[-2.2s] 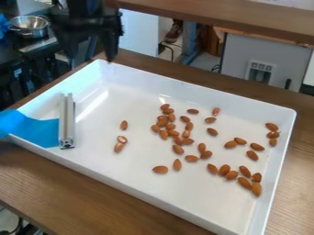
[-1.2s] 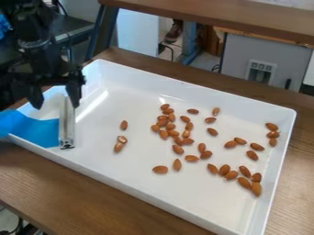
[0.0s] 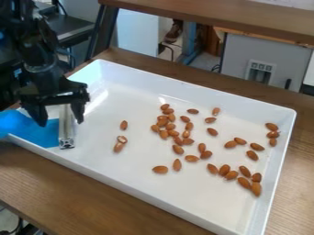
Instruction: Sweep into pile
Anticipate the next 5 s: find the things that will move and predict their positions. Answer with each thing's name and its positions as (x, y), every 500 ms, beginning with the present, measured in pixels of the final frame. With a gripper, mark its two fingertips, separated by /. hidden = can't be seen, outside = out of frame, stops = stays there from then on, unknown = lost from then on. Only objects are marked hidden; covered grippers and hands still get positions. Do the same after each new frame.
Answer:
silver aluminum bar: (67, 121) (70, 125) (84, 130) (114, 136) (156, 143) (211, 146) (252, 143) (213, 107) (197, 138) (181, 169) (199, 164)
brown almonds: (202, 143) (202, 143) (203, 143) (204, 143) (211, 144) (231, 143) (246, 142) (245, 142) (244, 141) (243, 140) (241, 135)
white tray with blue tape: (158, 139) (158, 139) (159, 139) (159, 139) (159, 139) (159, 139) (159, 139) (159, 139) (158, 138) (157, 137) (154, 133)
black robot gripper: (43, 126)/(80, 123) (55, 134)/(82, 133) (74, 142)/(95, 142) (105, 149)/(125, 148) (147, 155)/(167, 153) (202, 156)/(223, 153) (245, 154)/(266, 150) (209, 123)/(229, 116) (196, 157)/(214, 148) (184, 191)/(198, 180) (204, 184)/(217, 173)

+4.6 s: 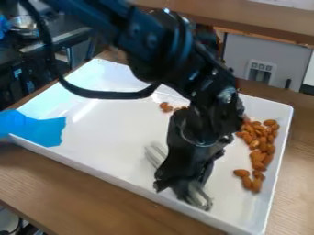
silver aluminum bar: (178, 176) (205, 161) (218, 140) (213, 115) (162, 83) (119, 90) (134, 99) (150, 107) (183, 114) (207, 116) (177, 107)
brown almonds: (243, 139) (240, 134) (239, 129) (237, 126) (236, 126) (237, 126) (237, 126) (237, 126) (243, 127) (248, 128) (252, 132)
white tray with blue tape: (156, 136) (154, 132) stops
black robot gripper: (182, 198)/(195, 186) (210, 181)/(223, 169) (224, 157)/(235, 146) (215, 131)/(227, 121) (157, 97)/(174, 92) (109, 102)/(129, 104) (123, 108)/(141, 113) (138, 114)/(154, 121) (170, 120)/(187, 128) (194, 124)/(213, 130) (166, 116)/(185, 120)

